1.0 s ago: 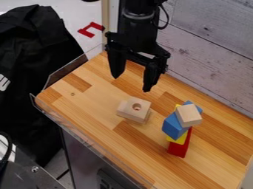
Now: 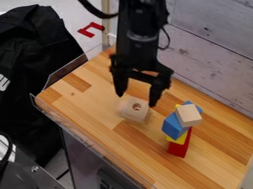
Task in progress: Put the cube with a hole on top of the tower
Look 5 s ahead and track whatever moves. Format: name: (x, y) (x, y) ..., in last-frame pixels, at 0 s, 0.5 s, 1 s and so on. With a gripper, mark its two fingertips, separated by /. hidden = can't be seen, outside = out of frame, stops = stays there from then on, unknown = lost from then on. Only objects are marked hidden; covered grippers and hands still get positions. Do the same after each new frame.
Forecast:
wooden block with a hole: (137, 109) (137, 109) (137, 109) (137, 109) (137, 109) (135, 105) (133, 101) (134, 69) (147, 45) (172, 69) (178, 84)
black robot gripper: (120, 96)/(152, 106) (122, 100)/(153, 111) (125, 105)/(154, 116) (123, 108)/(152, 119) (120, 110)/(149, 120) (119, 106)/(147, 116) (119, 103)/(145, 111) (117, 74)/(147, 81) (127, 53)/(160, 60) (152, 70)/(184, 84) (158, 84)/(189, 100)

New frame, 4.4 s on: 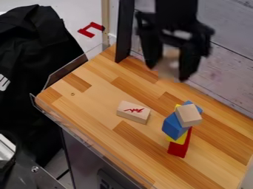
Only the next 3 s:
wooden block with a hole: (171, 66) (177, 81) (183, 96) (186, 104) (186, 107) (187, 109) (188, 110)
black robot gripper: (151, 67)/(183, 81) (157, 81)/(188, 97) (163, 94)/(193, 112) (166, 101)/(195, 121) (166, 103)/(195, 123) (166, 105)/(197, 126) (167, 105)/(198, 127)

